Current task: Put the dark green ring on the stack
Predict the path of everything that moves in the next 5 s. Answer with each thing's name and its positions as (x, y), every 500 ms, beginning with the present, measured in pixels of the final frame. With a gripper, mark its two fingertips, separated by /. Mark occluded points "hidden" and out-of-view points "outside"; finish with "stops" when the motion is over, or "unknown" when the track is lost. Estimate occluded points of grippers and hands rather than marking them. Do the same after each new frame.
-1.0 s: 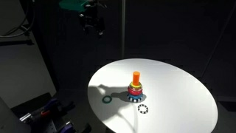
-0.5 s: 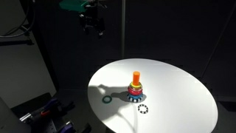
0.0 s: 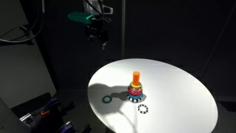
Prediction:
gripper: (102, 50)/(92, 45) (107, 62)/(97, 57) (108, 75)/(99, 70) (107, 82)/(100, 76) (108, 81)/(100, 76) (108, 87)/(101, 81) (110, 94)/(104, 88) (111, 100)/(105, 93) (111, 101)/(105, 94) stops

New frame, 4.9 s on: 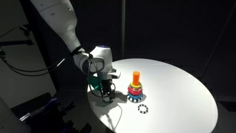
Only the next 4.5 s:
dark green ring: (107, 99) (107, 99) (108, 99) (114, 90) (120, 81) (128, 74) (133, 72) (136, 73) (136, 82) (136, 83)
gripper: (111, 102)/(105, 95) (111, 103)/(105, 97) (111, 102)/(107, 96) (117, 95)/(112, 89) (124, 84)/(119, 78) (132, 76)/(126, 71) (138, 75)/(132, 70) (141, 77)/(135, 71) (139, 80)/(133, 73) (136, 82)/(130, 74)

